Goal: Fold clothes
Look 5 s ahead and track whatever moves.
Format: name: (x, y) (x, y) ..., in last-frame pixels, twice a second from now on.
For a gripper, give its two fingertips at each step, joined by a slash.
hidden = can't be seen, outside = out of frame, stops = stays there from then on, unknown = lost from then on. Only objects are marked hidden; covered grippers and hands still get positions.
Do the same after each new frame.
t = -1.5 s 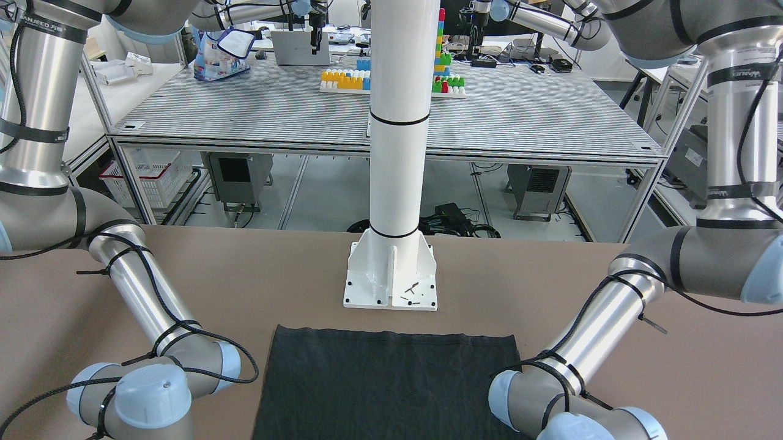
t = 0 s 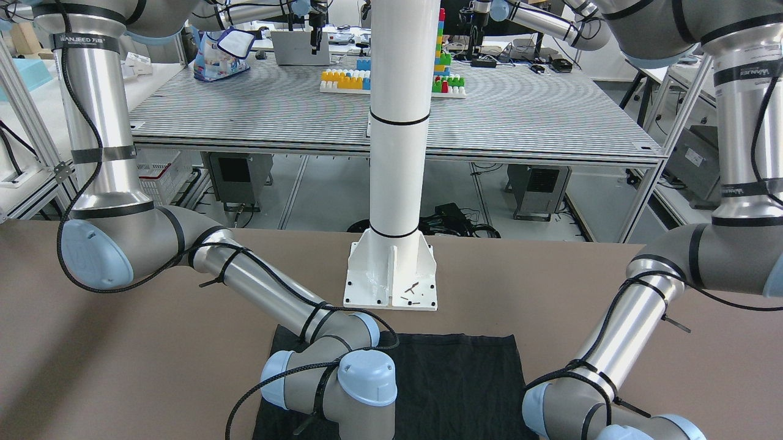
left gripper: outside outside outside (246, 408)/(290, 409) (259, 365)/(298, 368) (273, 318)/(307, 323) (273, 314)/(308, 319) stops
right gripper: outside outside outside (492, 438)/(537, 439) (489, 390)/(529, 393) (487, 337)/(521, 342) (493, 338)/(521, 342) (498, 338)/(520, 342) (502, 339)/(518, 342) stops

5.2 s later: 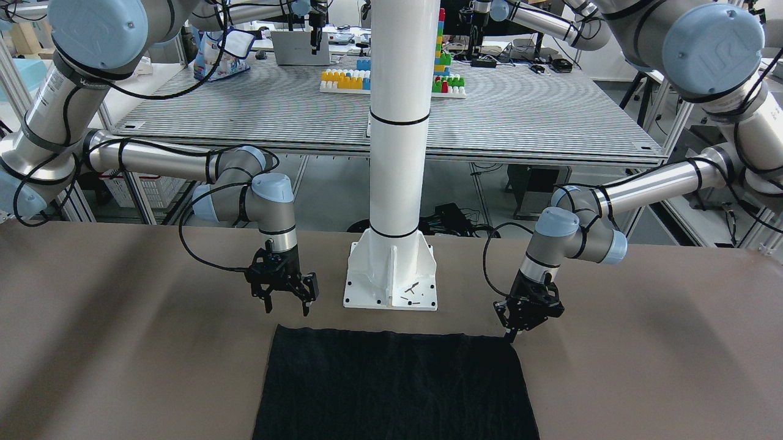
black cloth garment: (395, 387) (395, 387) (395, 387) (395, 387) (394, 386) (394, 384) (393, 382) (386, 371) (388, 362) (391, 355) (388, 381)
left gripper: (268, 312)/(306, 315) (270, 317)/(300, 320) (271, 322)/(294, 324) (273, 327)/(288, 328) (269, 323)/(281, 324) (265, 317)/(274, 318) (261, 312)/(267, 313) (269, 279)/(274, 279) (273, 268)/(278, 268) (276, 262)/(281, 262) (254, 337)/(260, 338)
right gripper: (507, 340)/(511, 341) (507, 340)/(511, 341) (507, 340)/(511, 341) (507, 340)/(511, 341) (507, 333)/(512, 335) (507, 326)/(512, 327) (507, 319)/(513, 320) (491, 282)/(496, 285) (491, 275)/(496, 278) (494, 274)/(499, 276) outside

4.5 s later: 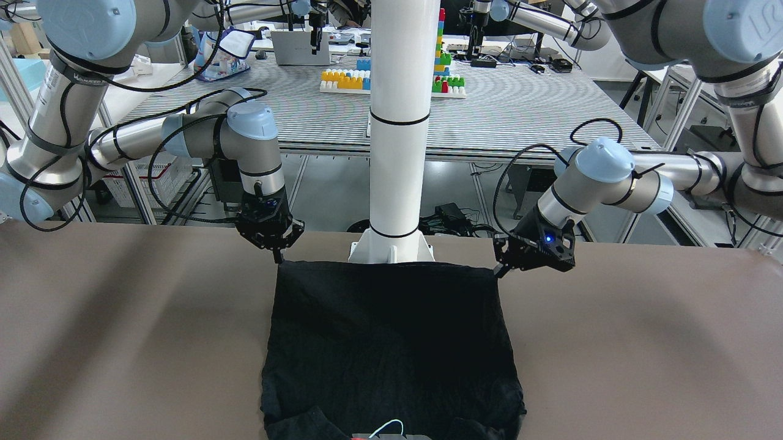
black cloth garment: (391, 354) (388, 382) (385, 409) (370, 420) (354, 429) (354, 429) stops
left gripper: (276, 262)/(281, 262) (252, 341)/(259, 341) (229, 420)/(236, 421) outside outside outside outside outside outside outside outside

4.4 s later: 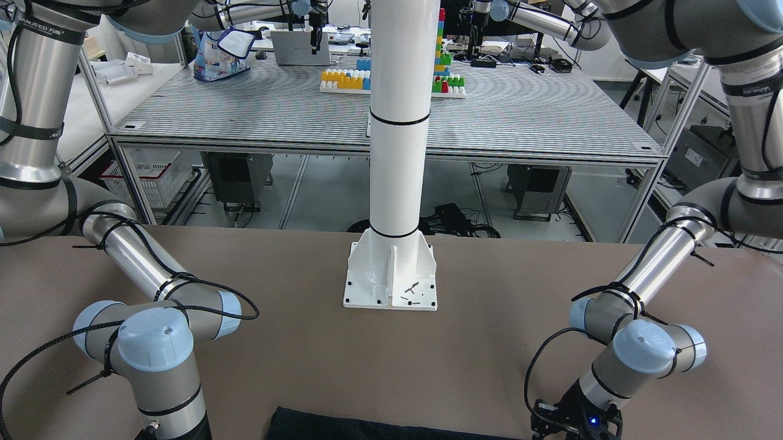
black cloth garment: (354, 429) (349, 427) (348, 425) (384, 425) (413, 424) (419, 426) (423, 427) (423, 427) (423, 427) (423, 427) (415, 424)

